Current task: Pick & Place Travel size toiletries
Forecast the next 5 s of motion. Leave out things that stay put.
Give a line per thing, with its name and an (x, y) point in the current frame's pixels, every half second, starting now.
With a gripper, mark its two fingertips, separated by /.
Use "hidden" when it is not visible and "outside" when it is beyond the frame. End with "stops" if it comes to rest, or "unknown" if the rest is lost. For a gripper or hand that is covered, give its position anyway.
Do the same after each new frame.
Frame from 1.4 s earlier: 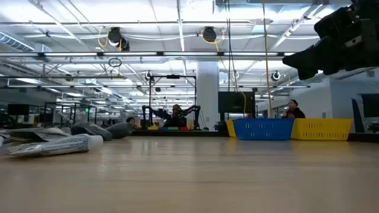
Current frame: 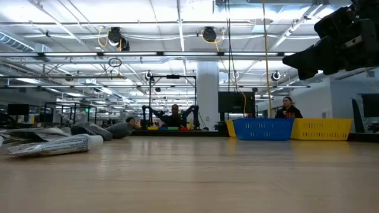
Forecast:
robot's left gripper: outside outside outside outside outside outside (114, 33)/(115, 33) (116, 70)/(119, 71) (122, 99)/(123, 99) (123, 113)/(123, 114) (125, 113)/(121, 116)

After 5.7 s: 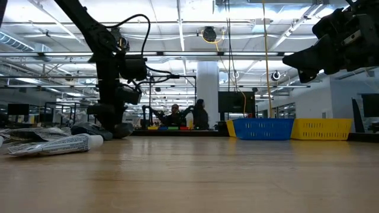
grey deodorant stick: (119, 131) (122, 131) (126, 131) (129, 128) (138, 98) (157, 56) (178, 22) (195, 24) (199, 25) stops
robot's left gripper: (119, 133)/(113, 137) (121, 135)/(116, 139) (125, 136)/(123, 137) (130, 133)/(128, 134) (142, 103)/(141, 101) (165, 58)/(163, 51) (185, 26)/(182, 18) (202, 26)/(201, 19) (204, 26)/(204, 19) stops
robot's right gripper: (289, 70)/(288, 70) (289, 70)/(288, 70) (289, 69)/(288, 70) (289, 69)/(288, 69) (287, 60)/(286, 61) (279, 29)/(279, 29) (262, 14)/(260, 18) (236, 8)/(234, 18) (211, 11)/(212, 22) (200, 8)/(203, 19) (199, 6)/(201, 17)

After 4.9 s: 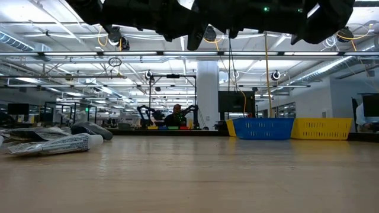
grey deodorant stick: (198, 23) (198, 23) (198, 24) (198, 27) (207, 36) (235, 61) (259, 80) (275, 88) (289, 100) (292, 104) hidden
robot's left gripper: (204, 25)/(204, 19) (204, 25)/(204, 19) (204, 25)/(204, 19) (200, 34)/(206, 21) (198, 42)/(203, 33) (198, 42)/(203, 33) (199, 39)/(204, 29) stops
robot's right gripper: (199, 5)/(201, 17) (198, 4)/(200, 15) (199, 6)/(200, 14) (198, 11)/(200, 19) (205, 18)/(207, 25) (231, 52)/(236, 54) (253, 76)/(261, 75) (270, 87)/(278, 84) (283, 97)/(292, 94) (284, 100)/(293, 96) (283, 110)/(293, 105)

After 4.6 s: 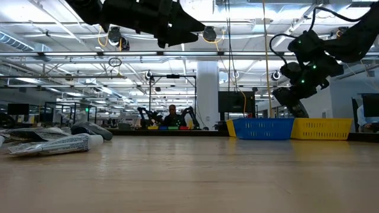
robot's left gripper: (200, 36)/(205, 27) (200, 36)/(204, 27) (200, 36)/(204, 27) (198, 41)/(203, 33) (154, 65)/(158, 62) (107, 88)/(116, 79) (84, 115)/(99, 109) (76, 132)/(92, 131) (77, 139)/(90, 141) (81, 139)/(90, 141) (84, 139)/(90, 140)
robot's right gripper: (285, 102)/(293, 98) (284, 112)/(294, 108) (280, 114)/(291, 108) (275, 108)/(286, 102) (258, 82)/(269, 79) (248, 71)/(257, 70) (244, 59)/(252, 59) stops

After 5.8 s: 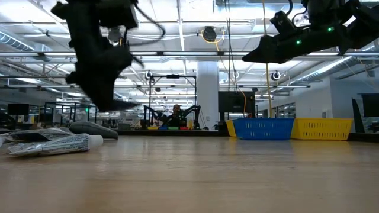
dark squeeze tube: (115, 105) (167, 47) (188, 18) (197, 12) (197, 13) (197, 14) (198, 16) (210, 39) (226, 66) (240, 87) (251, 104)
robot's left gripper: (110, 109)/(115, 108) (166, 52)/(167, 44) (180, 27)/(179, 16) (190, 23)/(188, 11) (189, 24)/(186, 12) (187, 26)/(184, 14) (189, 39)/(185, 11) (170, 32)/(165, 4) (160, 22)/outside stops
robot's right gripper: (244, 58)/(251, 59) (239, 39)/(241, 45) (244, 15)/(240, 22) (229, 12)/(224, 20) (216, 11)/(213, 17) (216, 13)/(216, 13) (218, 15)/(218, 15) (230, 35)/(230, 35) (247, 65)/(247, 65) (259, 83)/(259, 83) (263, 93)/(263, 93)

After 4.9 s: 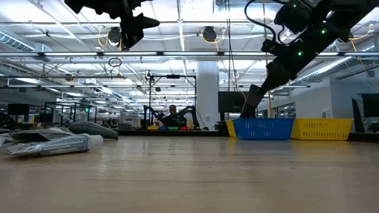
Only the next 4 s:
dark squeeze tube: (250, 104) (261, 112) (276, 118) hidden hidden hidden hidden hidden hidden
robot's left gripper: (160, 23)/outside (160, 23)/outside (160, 23)/outside (141, 68)/(145, 57) (107, 85)/(110, 76) (73, 110)/(87, 109) (56, 129)/(70, 135) (46, 129)/(59, 137) (50, 132)/(50, 132)
robot's right gripper: (262, 91)/(262, 91) (263, 95)/(263, 95) (258, 90)/(259, 89) (247, 82)/(249, 82) (244, 71)/(244, 73) (242, 66)/(243, 67) stops

